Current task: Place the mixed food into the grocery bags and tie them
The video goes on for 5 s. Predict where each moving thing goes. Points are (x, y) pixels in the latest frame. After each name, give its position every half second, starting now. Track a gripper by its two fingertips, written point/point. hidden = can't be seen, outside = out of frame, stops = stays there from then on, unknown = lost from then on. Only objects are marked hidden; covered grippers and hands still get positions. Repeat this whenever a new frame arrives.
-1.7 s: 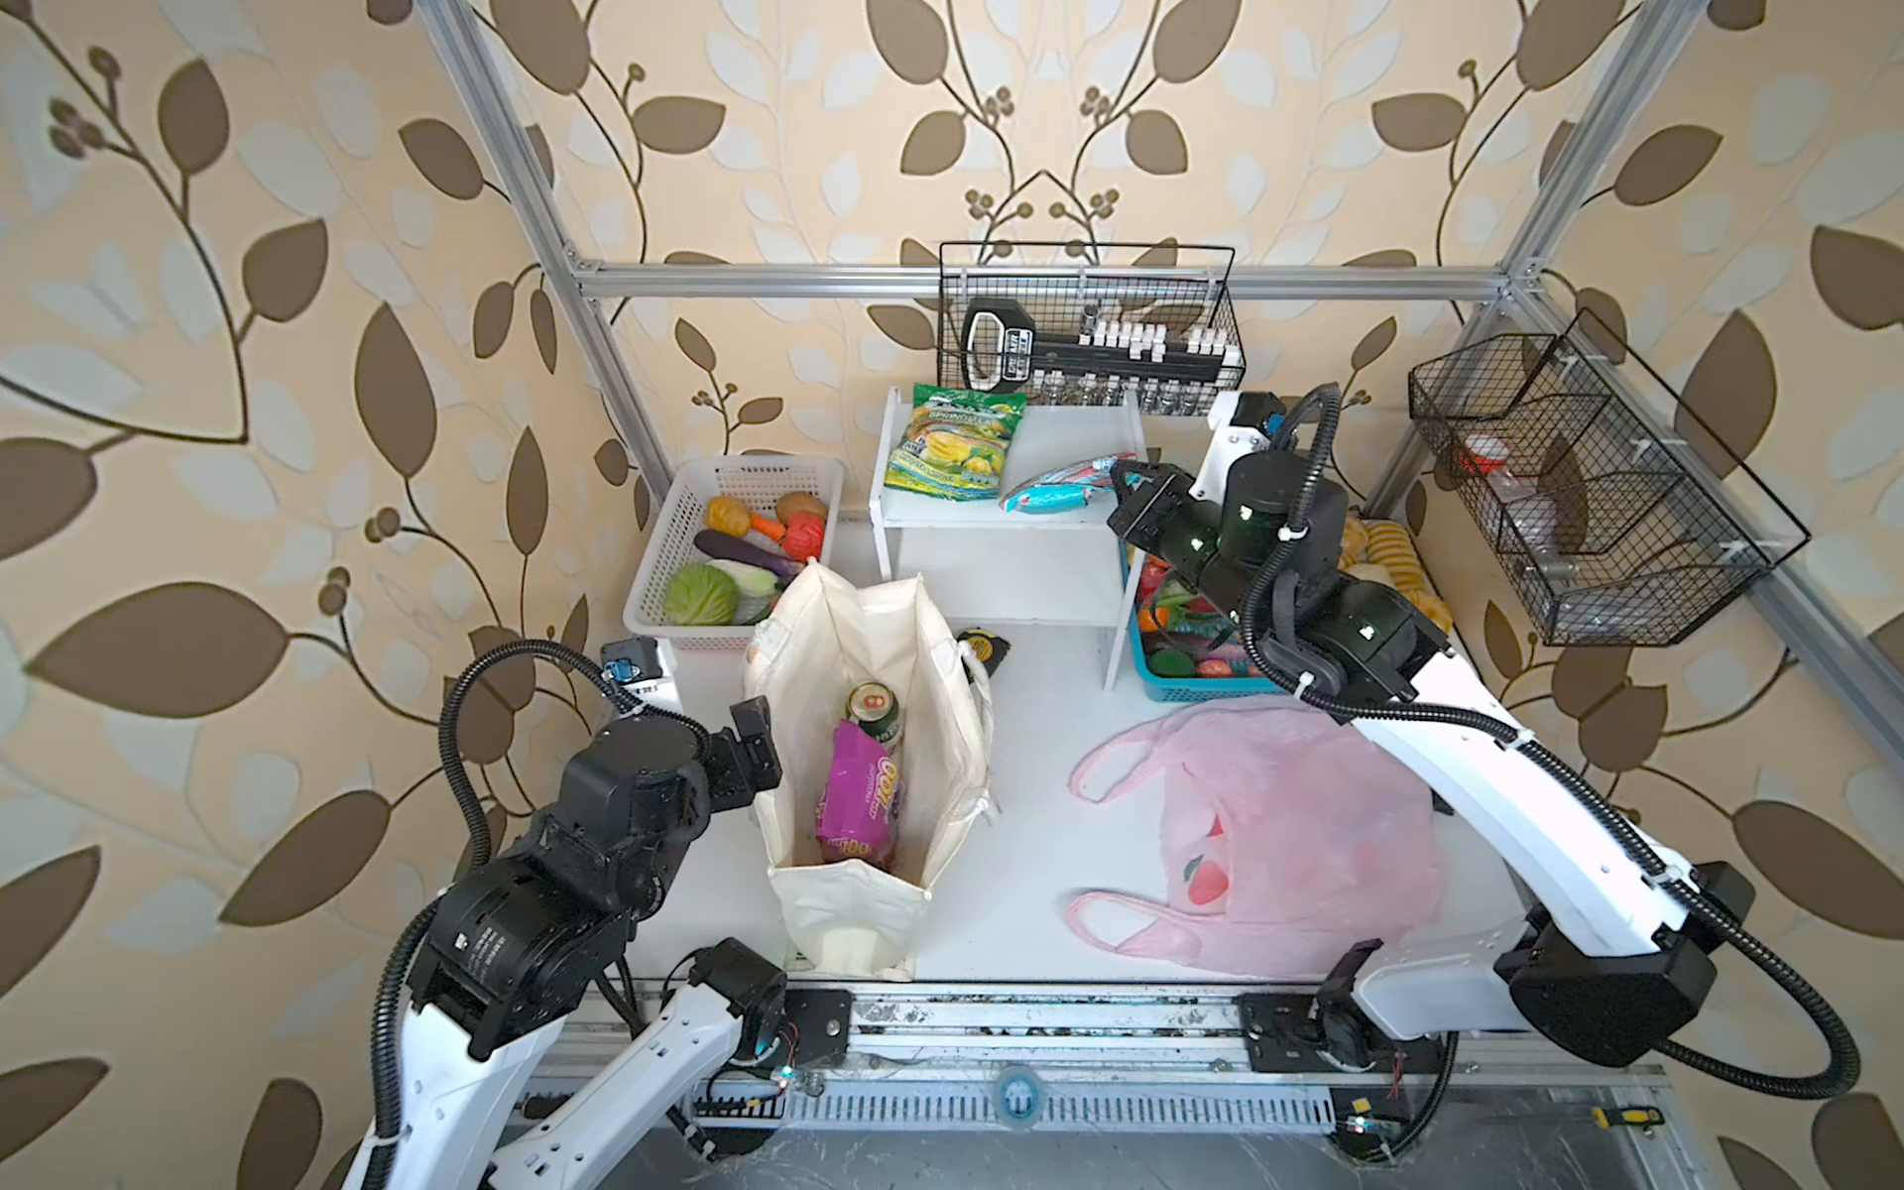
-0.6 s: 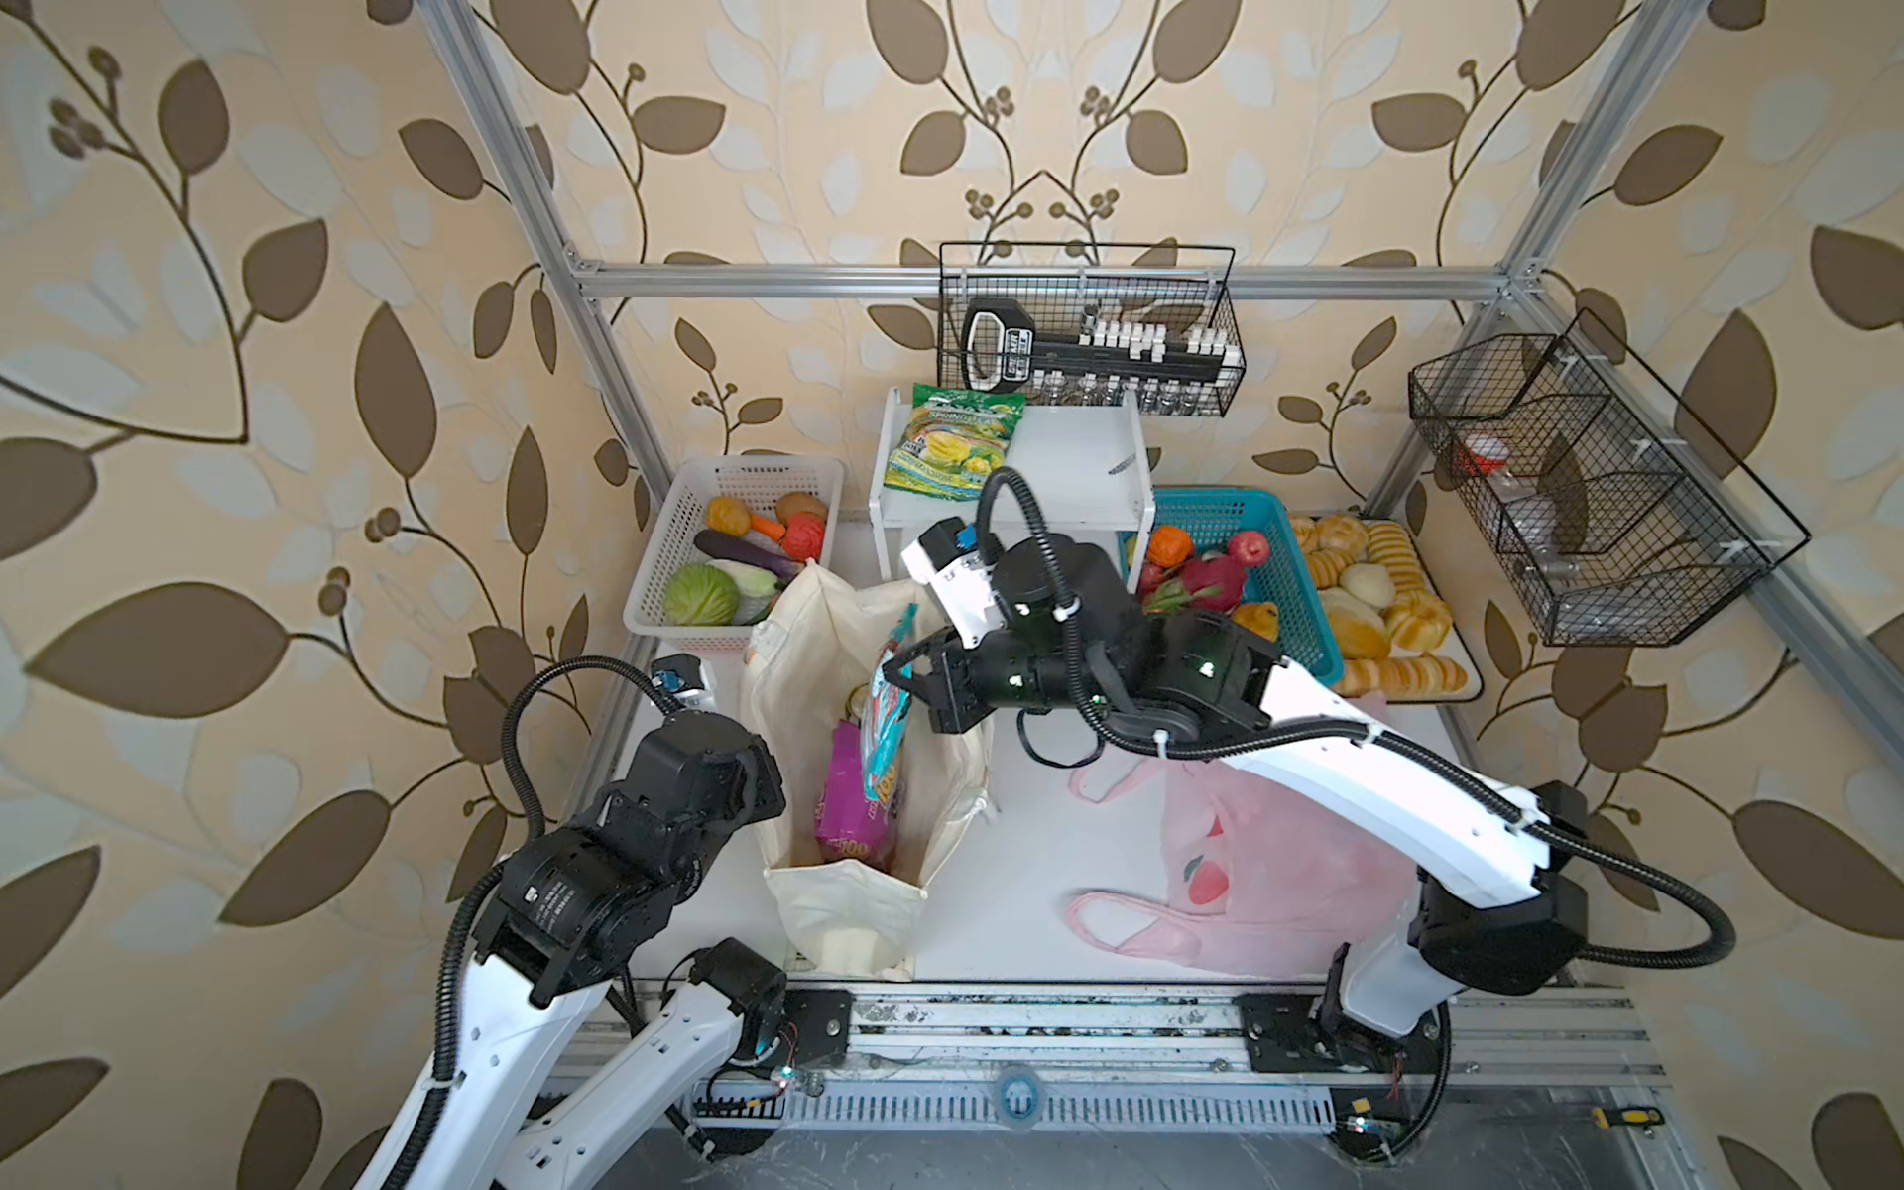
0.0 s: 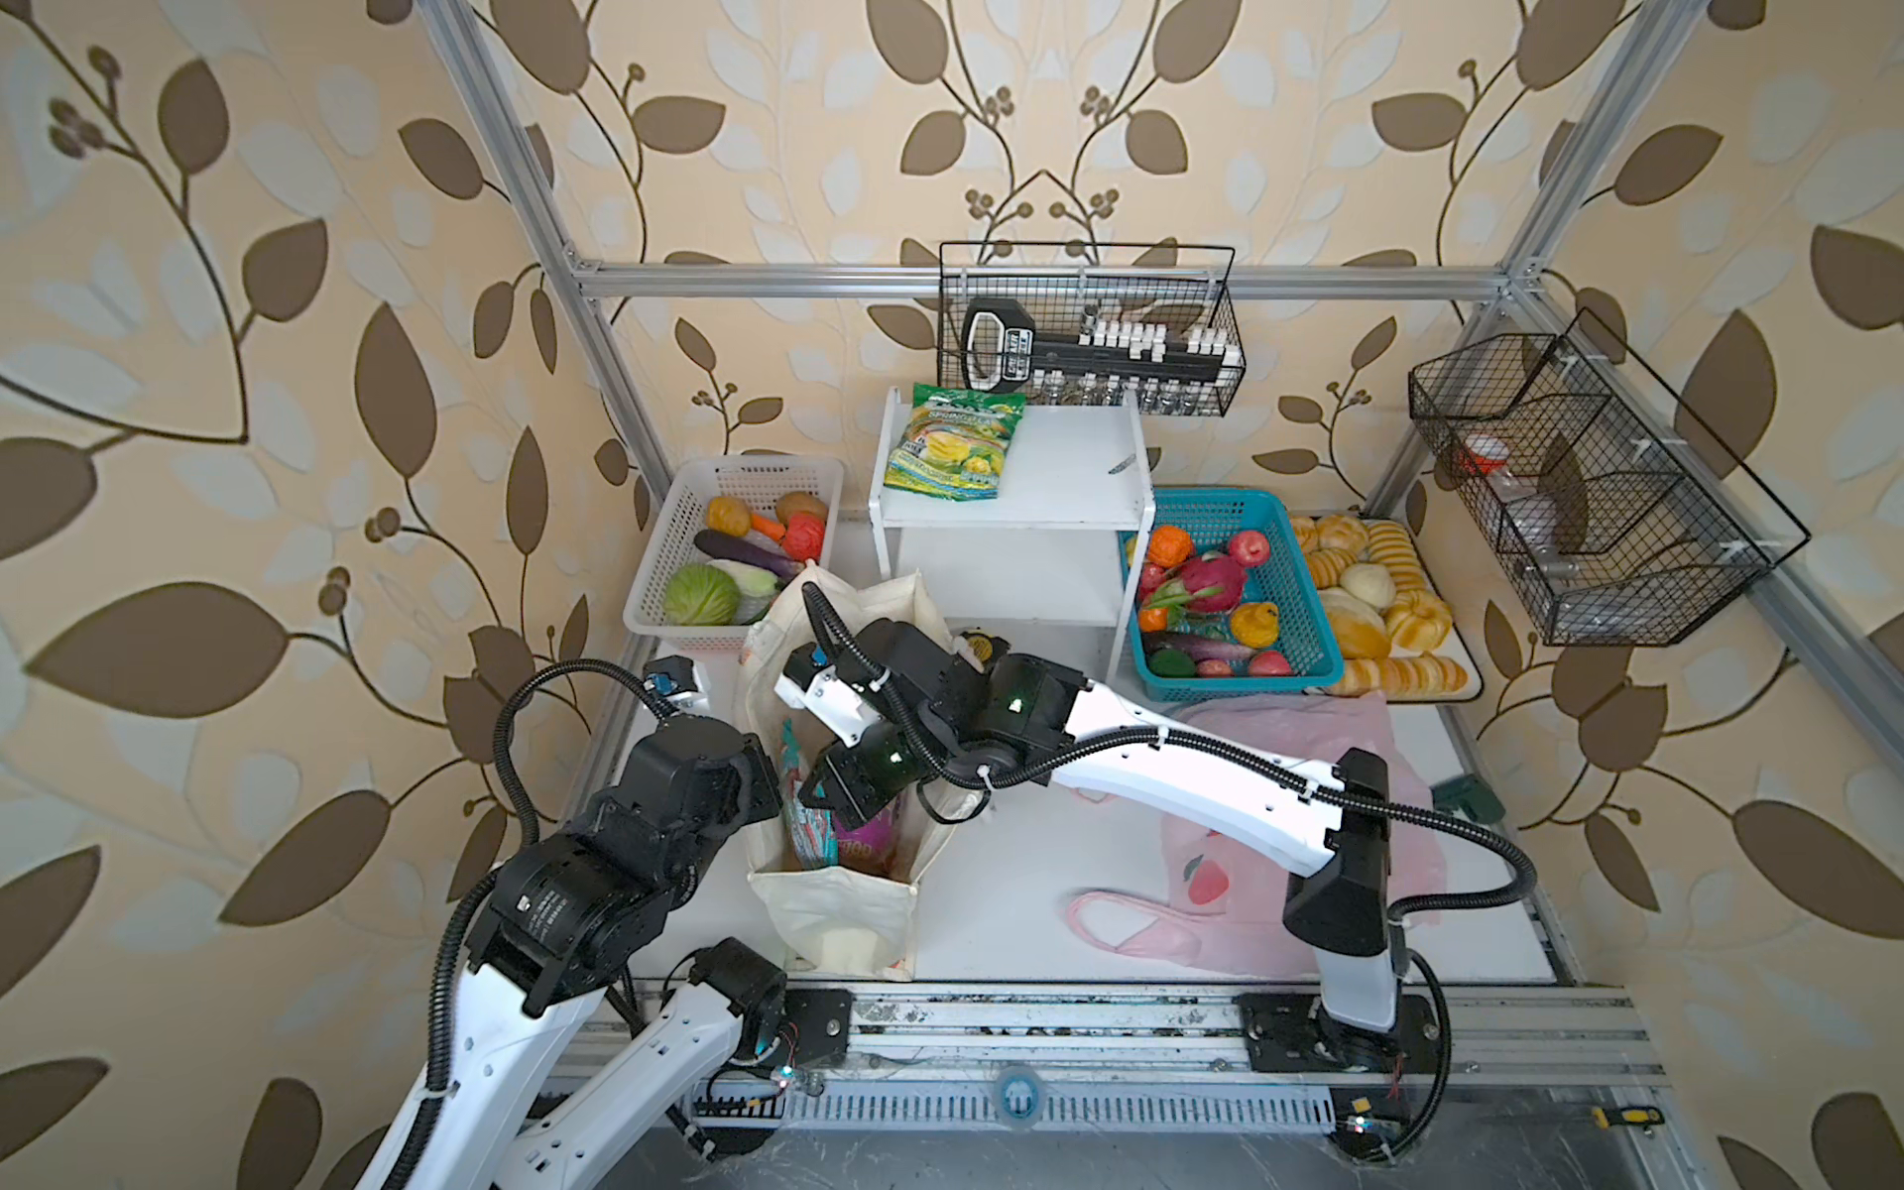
cream canvas tote bag: (857, 765) (857, 765) (857, 765) (816, 758) (764, 750) (712, 742) (664, 738) (631, 740) (621, 741) stops
purple snack packet: (866, 797) (871, 792) (872, 791) (830, 782) (779, 770) (727, 758) hidden hidden hidden hidden (637, 768)
robot's left gripper: (743, 745)/(749, 743) (736, 743)/(742, 741) (736, 743)/(742, 741) (702, 727)/(708, 725) (662, 696)/(668, 694) (593, 679)/(599, 677) (543, 657)/(550, 654) (511, 660)/(517, 657) (480, 672)/(500, 662) (428, 650)/(523, 599) (745, 549)/(800, 537)
robot's right gripper: (804, 796)/(806, 795) (863, 793)/(892, 759) (954, 706)/(999, 700) (882, 731)/(883, 730) (817, 719)/(820, 718) (744, 706)/(745, 705) (690, 702)/(692, 701) (659, 698)/(661, 697) (657, 692)/(676, 683) (681, 650)/(721, 629) (1027, 707)/(1059, 696)

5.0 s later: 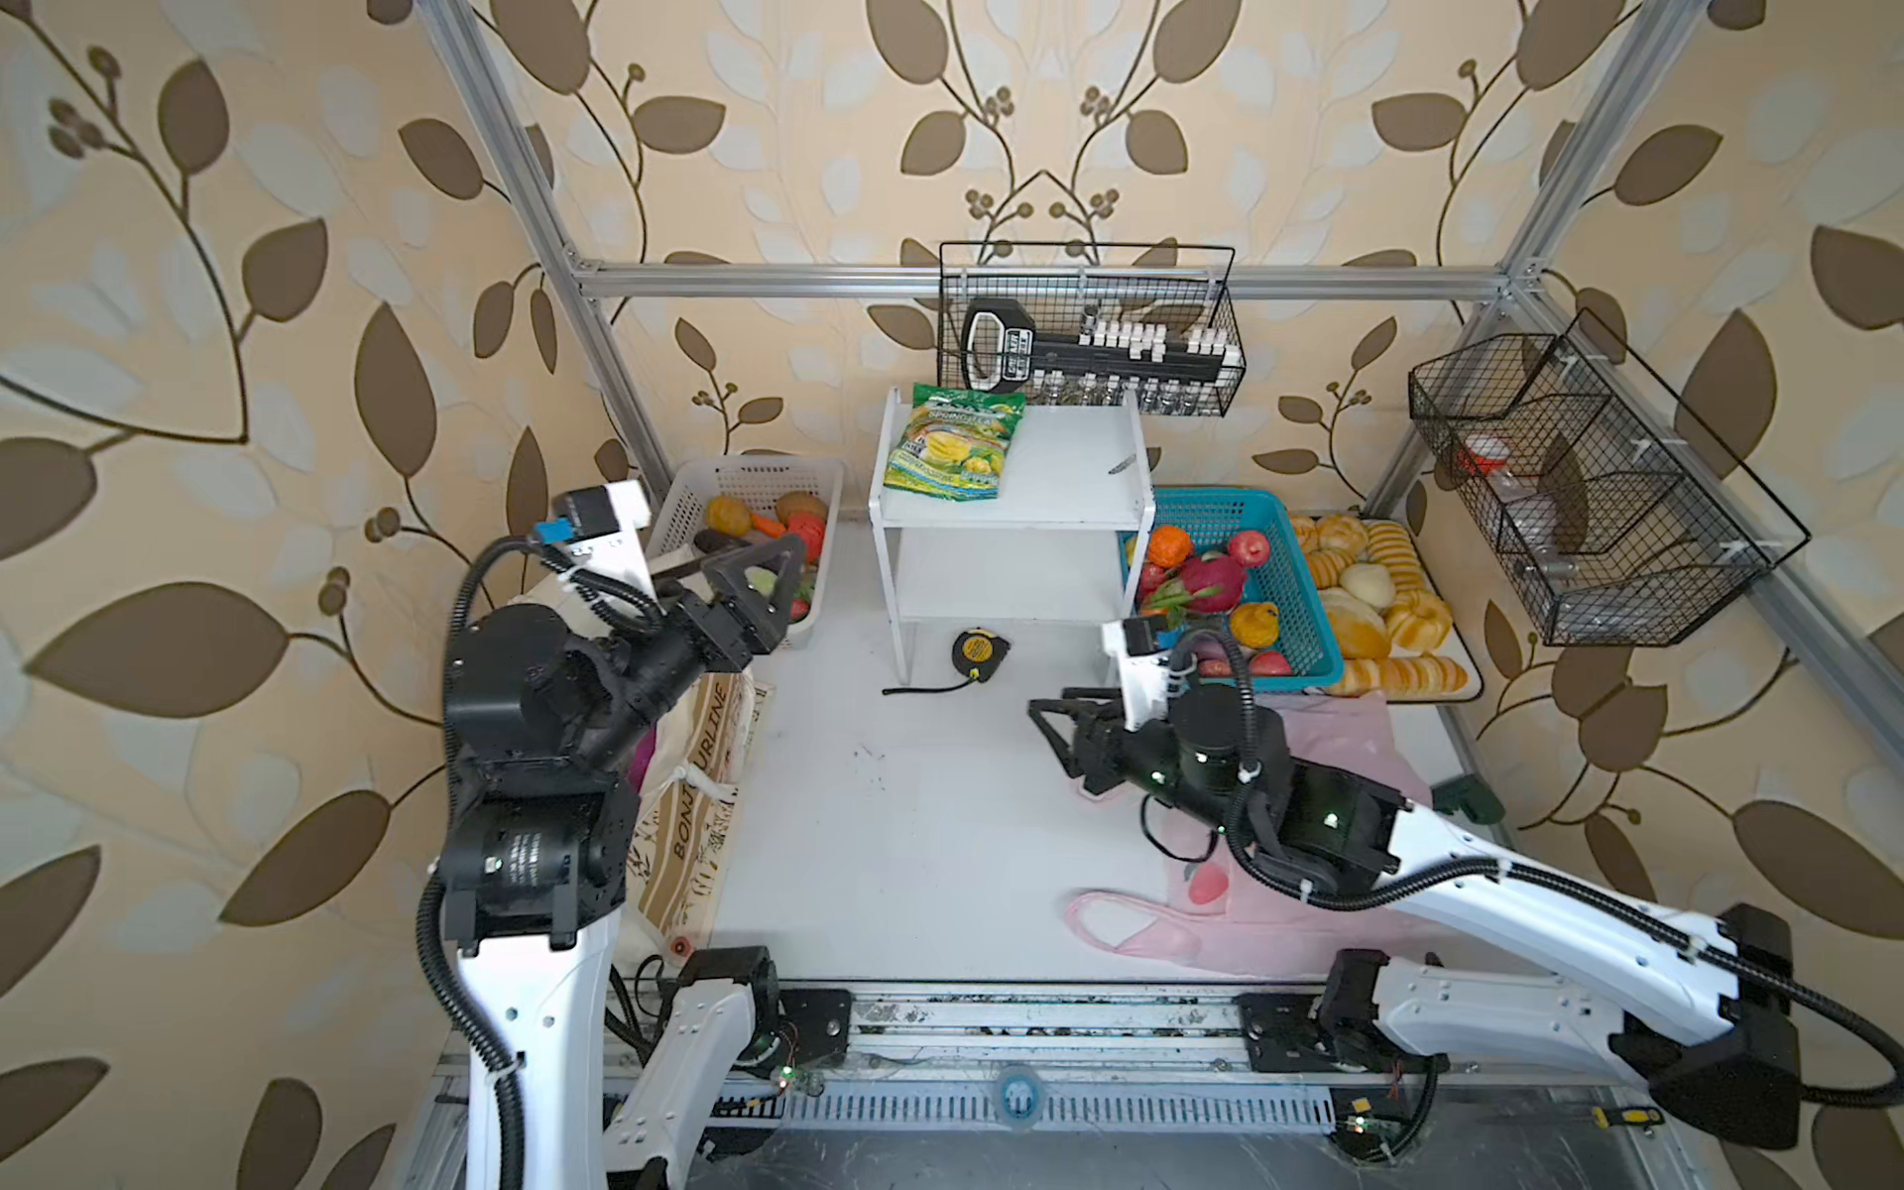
pink plastic bag: (1279, 839) (1279, 839) (1264, 839) (1190, 839) (1056, 818) (1050, 791) (1050, 783) (1050, 788) (1053, 785) (1055, 775) (1045, 771)
robot's left gripper: (746, 549)/(800, 537) (1045, 781)/(1096, 801) (1015, 788)/(1076, 808) (950, 770)/(1023, 784) (821, 738)/(899, 740) (908, 787)/(971, 795) (945, 786)/(999, 782) (911, 779)/(968, 780) (874, 778)/(934, 782) (894, 785)/(950, 786) (941, 782)/(974, 782)
robot's right gripper: (1027, 707)/(1059, 696) (1217, 795)/(1256, 808) (1215, 839)/(1245, 844) (1161, 810)/(1163, 810) (1093, 755)/(1094, 756) (1081, 734)/(1081, 735) (1077, 730)/(1077, 730) (1075, 717)/(1075, 718) (1071, 707)/(1072, 708) (1082, 699)/(1082, 700) (1089, 685)/(1089, 686)

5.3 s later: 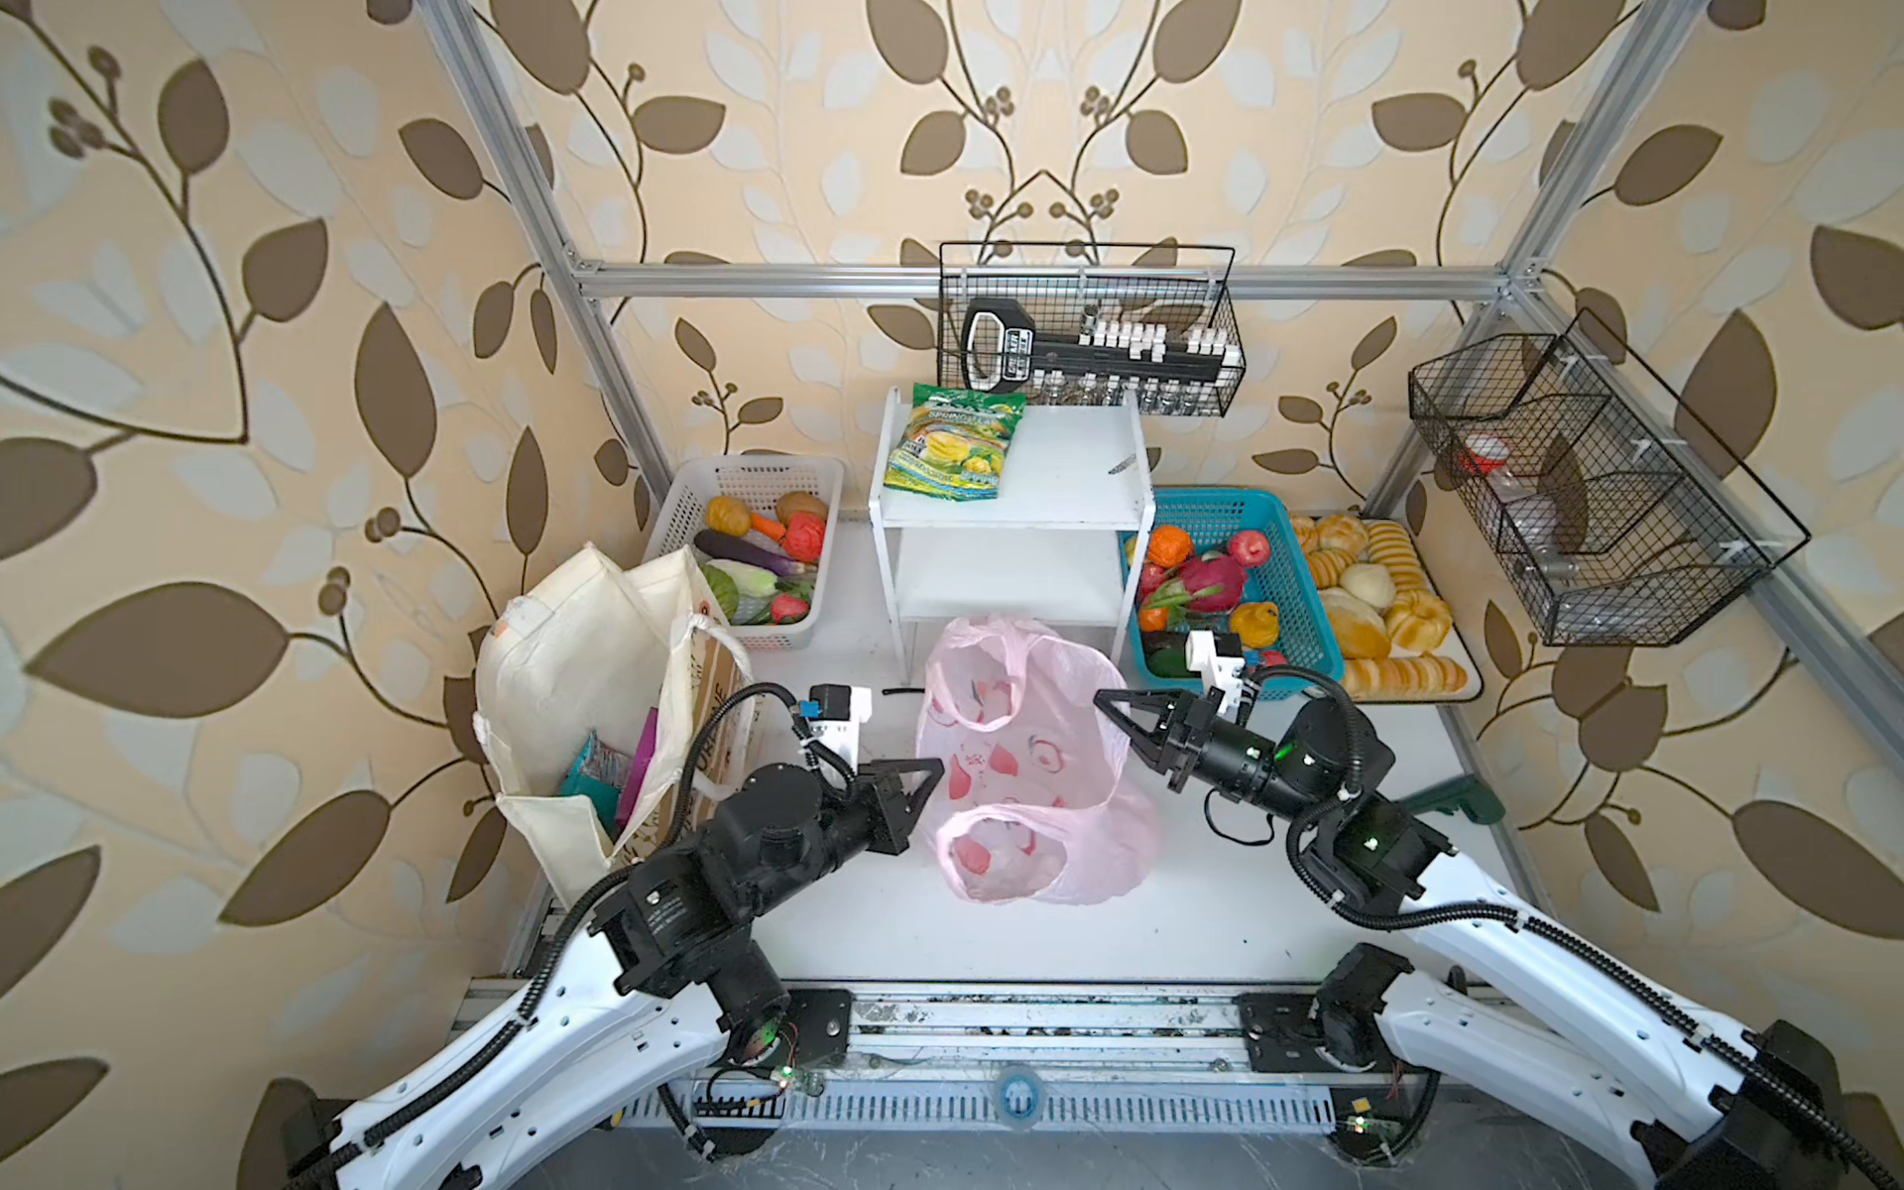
pink plastic bag: (1032, 768) (1004, 775) (976, 782) (979, 776) (976, 773) (965, 776) (955, 779) (954, 785) (957, 788) (973, 784) (992, 778)
pink dragon fruit: (1199, 586) (1199, 586) (1199, 586) (1199, 586) (1193, 586) (1220, 580) (1247, 574) (1139, 787) (1065, 833) (1039, 818) (1021, 799)
orange: (1169, 547) (1169, 547) (1169, 547) (1169, 547) (1169, 547) (1186, 568) (1202, 589) stops
robot's left gripper: (940, 765)/(941, 765) (929, 736)/(930, 736) (954, 728)/(955, 728) (963, 709)/(964, 709) (962, 706)/(963, 706) (959, 703)/(960, 703) (952, 704)/(953, 704) (953, 706)/(954, 706) (962, 708)/(962, 708) (987, 724)/(987, 724) (997, 697)/(997, 697)
robot's right gripper: (1097, 696)/(1097, 697) (1114, 734)/(1127, 748) (1265, 655)/(1296, 677) (1201, 592)/(1233, 622) (1202, 549)/(1237, 599) (1202, 560)/(1230, 598) (1242, 555)/(1276, 588) (1129, 784)/(1159, 784) (1064, 846)/(1085, 826) (1044, 725)/(1073, 723) (1015, 729)/(1056, 723)

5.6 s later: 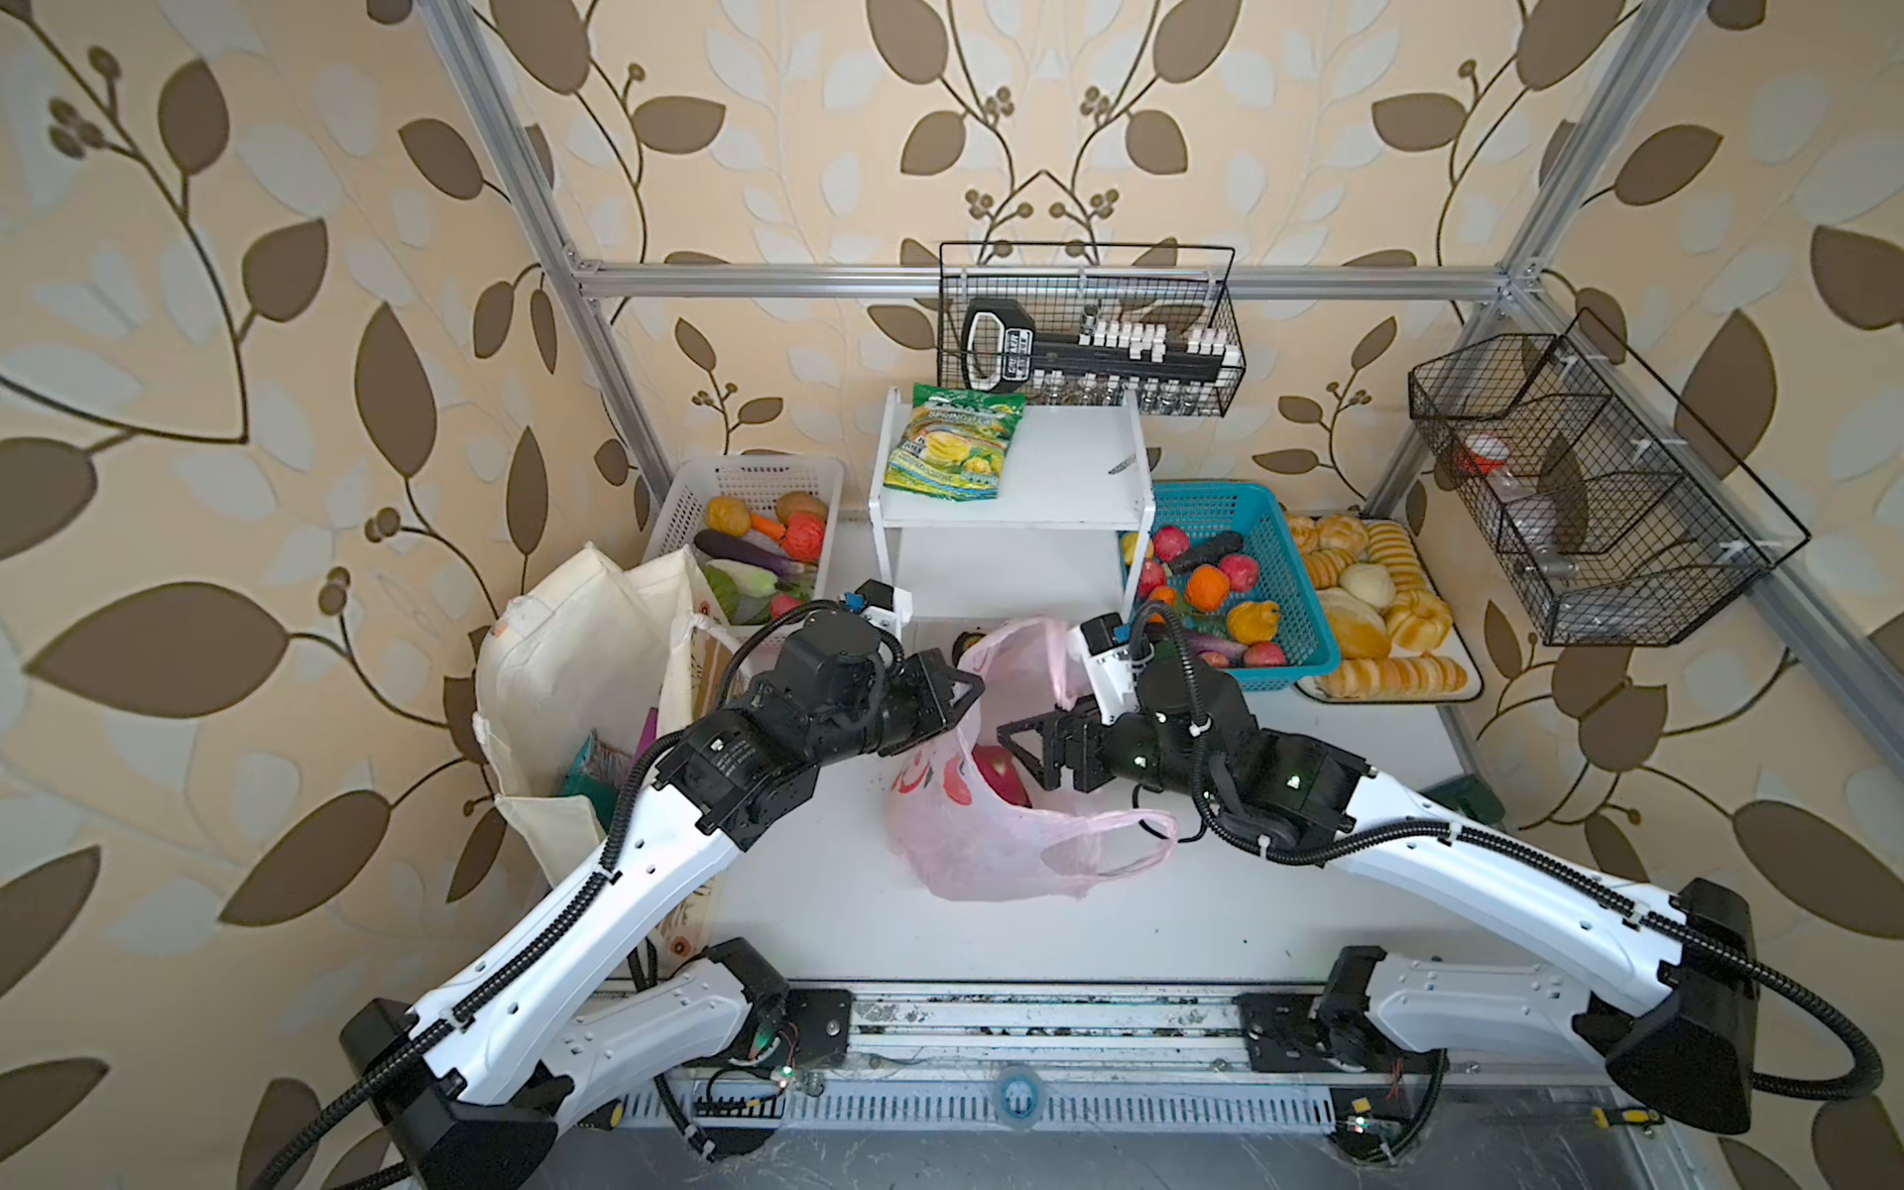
yellow fruit: (1252, 622) (1252, 622) (1252, 622) (1252, 622) (1247, 624) (1247, 622) (1263, 619) (1146, 769) (1063, 813) (1033, 744) (1006, 773)
robot's right gripper: (1002, 733)/(1056, 712) (1058, 727)/(1095, 695) (1218, 666)/(1267, 683) (1245, 609)/(1294, 627) (1243, 600)/(1293, 620) (1255, 599)/(1271, 606) (1293, 571)/(1311, 579) (1161, 757)/(1175, 760) (1069, 792)/(1082, 788) (1024, 733)/(1045, 728) (1001, 704)/(1044, 692)

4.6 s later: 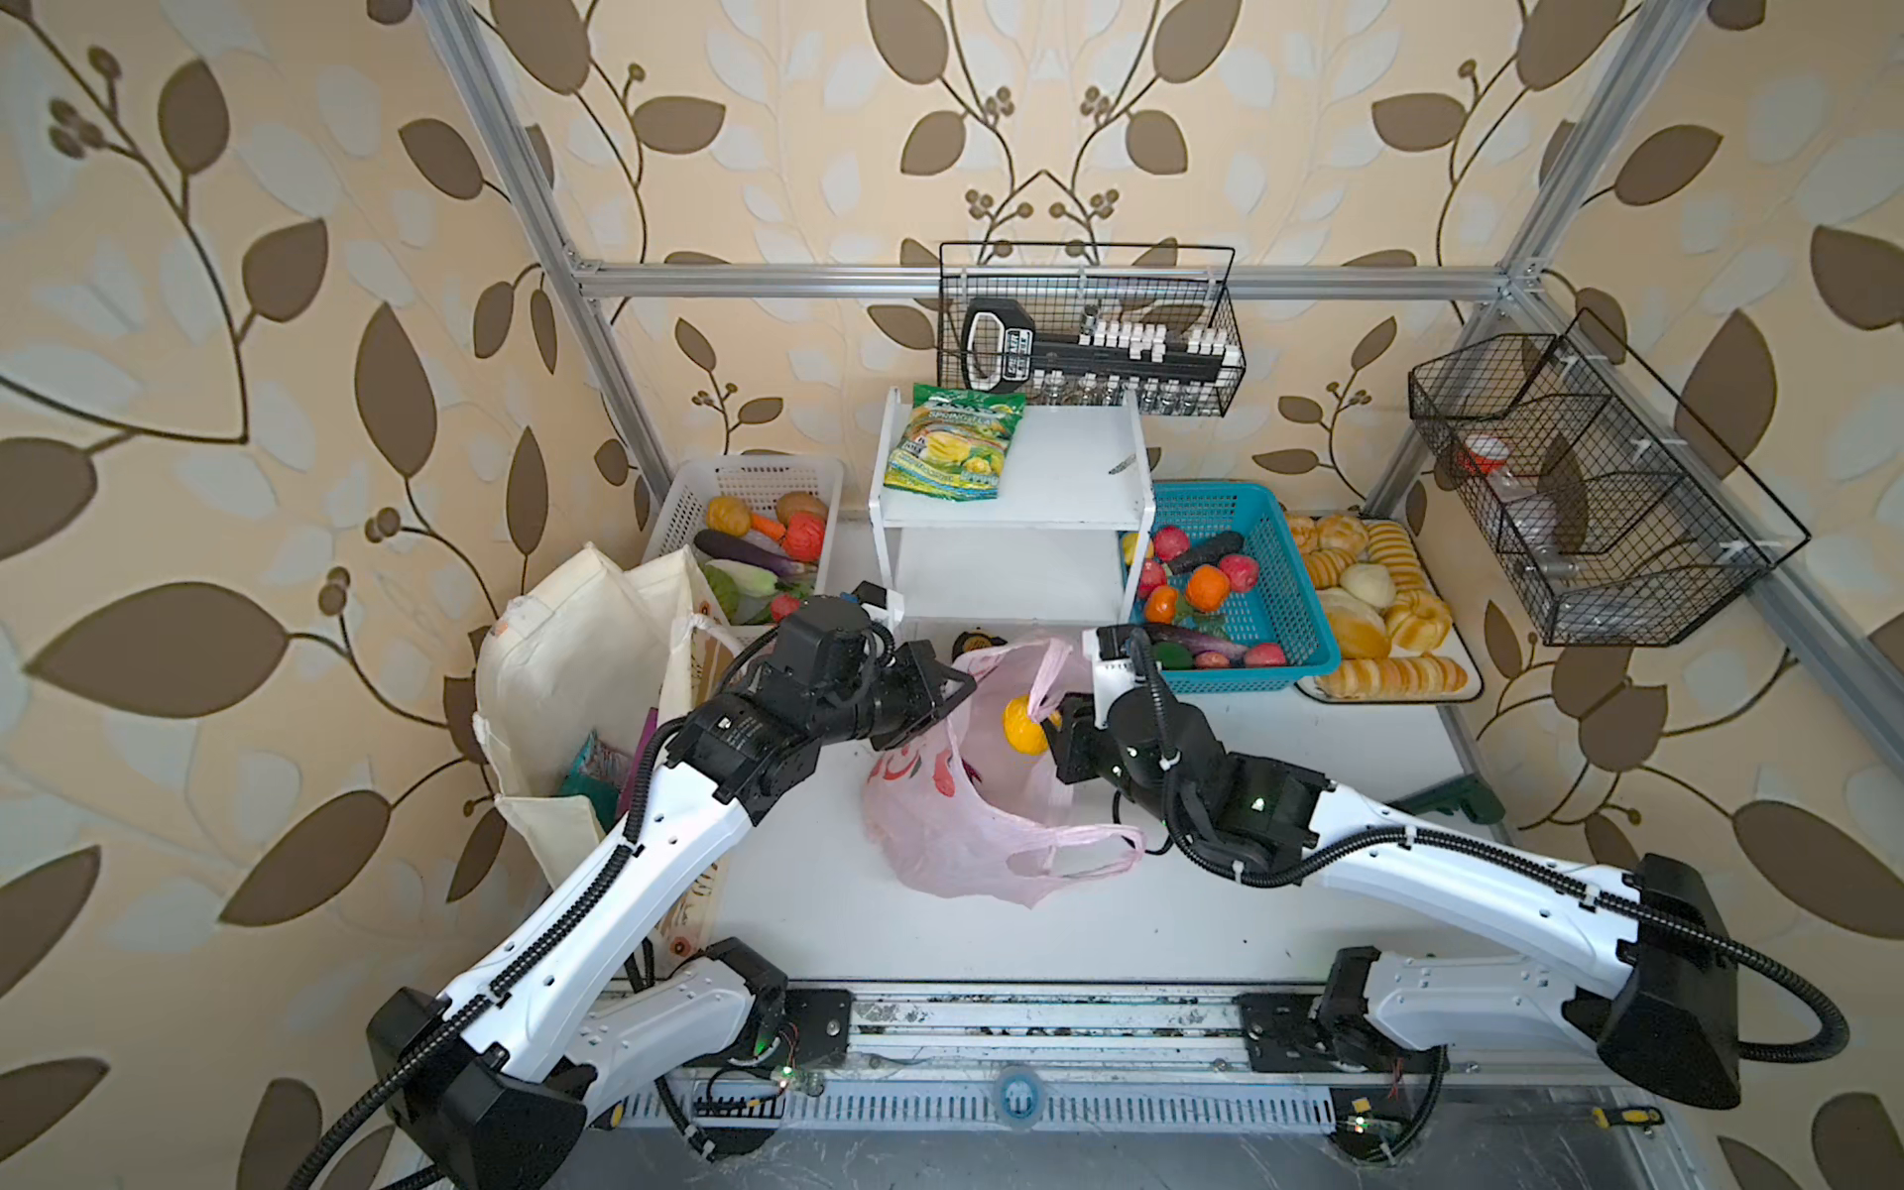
yellow fruit: (1029, 726) (1003, 770) (991, 756) stops
orange: (1205, 589) (1205, 589) (1205, 589) (1205, 589) (1205, 589) (1208, 589) (1221, 574) (1235, 559) (1158, 631) (1059, 723) (1003, 794)
robot's left gripper: (971, 683)/(972, 682) (967, 668)/(968, 668) (936, 659)/(937, 658) stops
robot's right gripper: (1036, 705)/(1058, 702) (1001, 710)/(1046, 694) (1117, 740)/(1156, 705) (1217, 623)/(1268, 645) (1197, 556)/(1241, 580) (1195, 578)/(1236, 600) (1199, 573)/(1227, 588) (1228, 542)/(1257, 558) (1199, 646)/(1223, 654) (1058, 786)/(1077, 782) (970, 763)/(1004, 748)

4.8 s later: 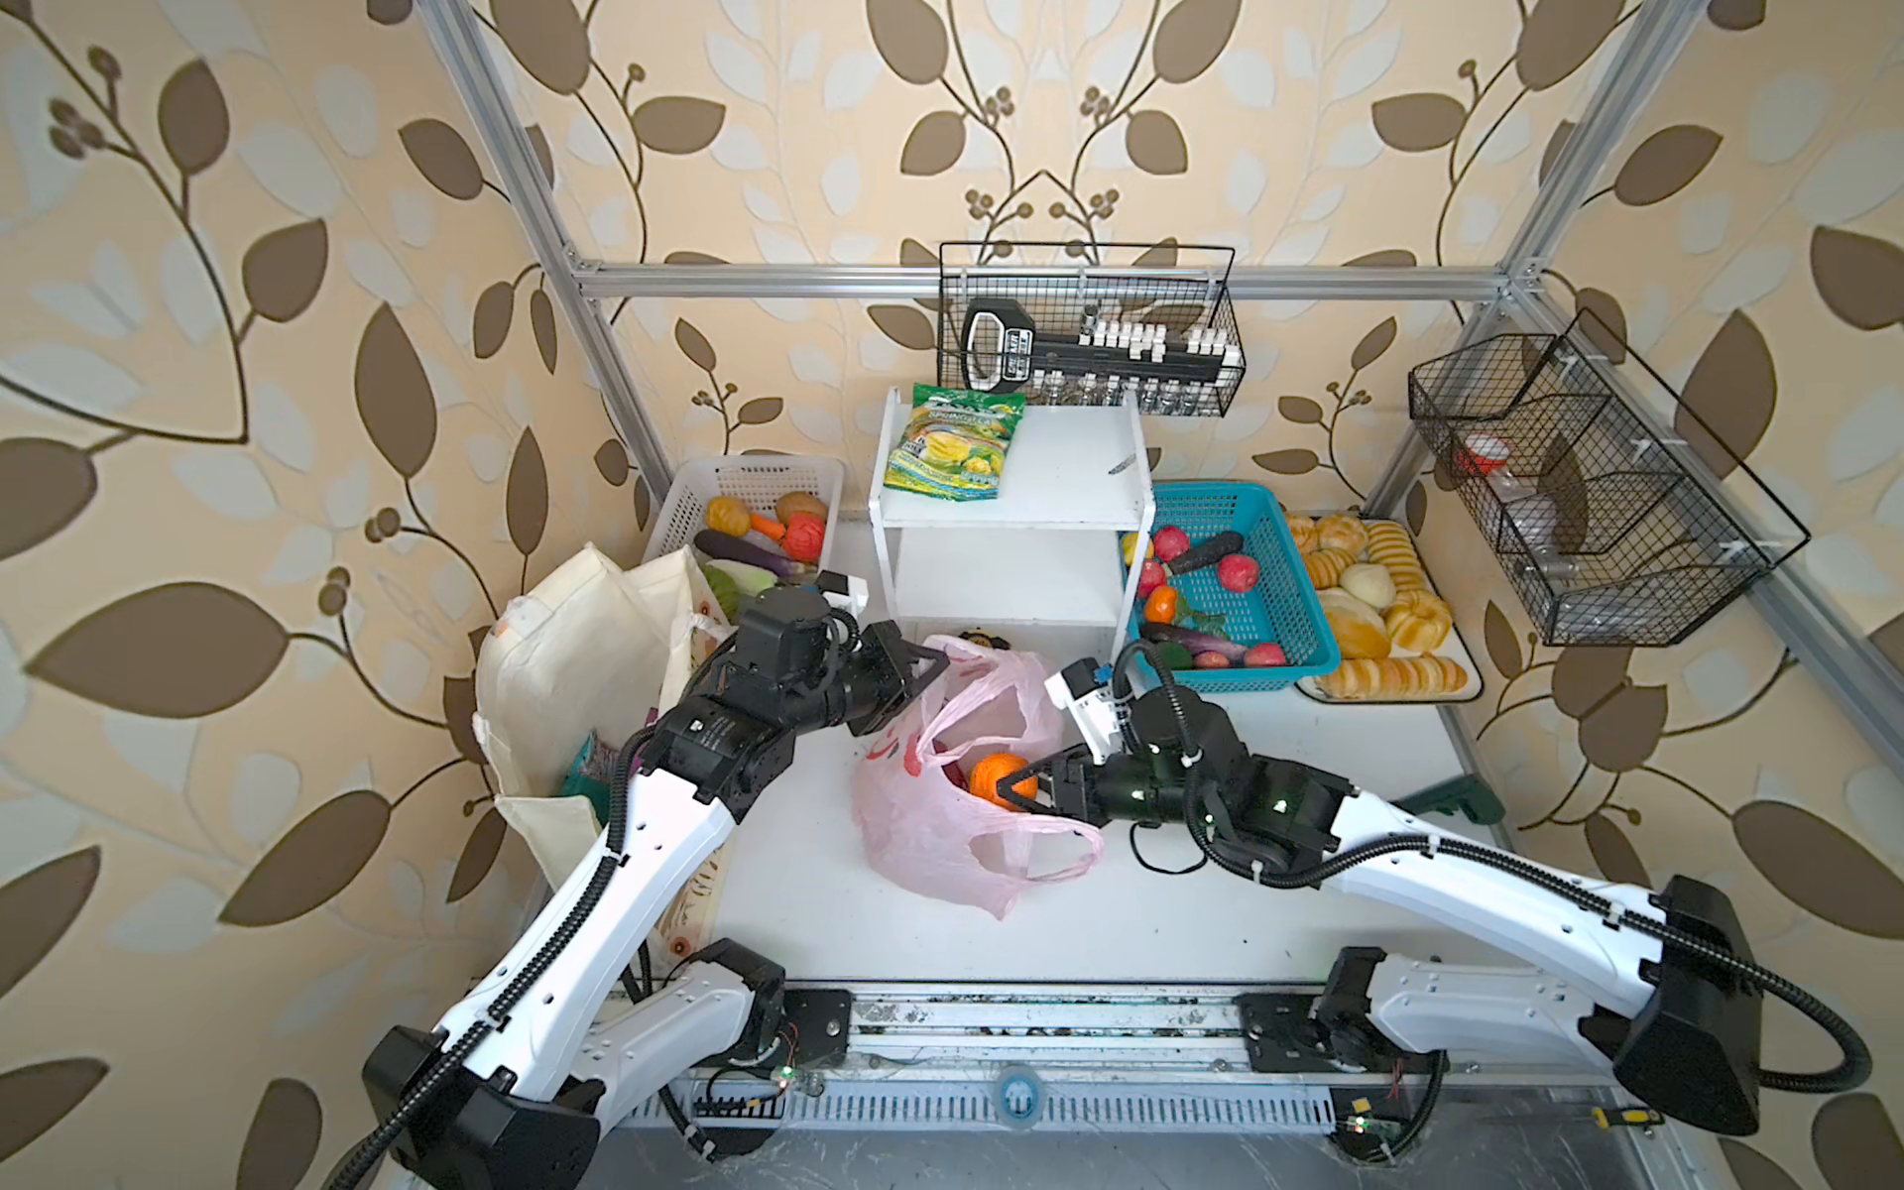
orange: (1000, 779) (1009, 815) stops
red-pink peach: (1264, 657) (1264, 657) (1264, 657) (1264, 657) (1264, 657) (1264, 657) (1264, 657) (1263, 656) (1263, 651) (1229, 672) (1151, 724)
robot's right gripper: (1002, 786)/(1023, 777) (978, 740)/(1031, 721) (1103, 766)/(1143, 736) (1136, 813)/(1158, 768) (1095, 808)/(1130, 753) (1206, 659)/(1250, 651) (1251, 637)/(1295, 648) (1242, 640)/(1288, 646) (1238, 656)/(1276, 660) (1262, 589)/(1302, 598) (1118, 740)/(1149, 734)

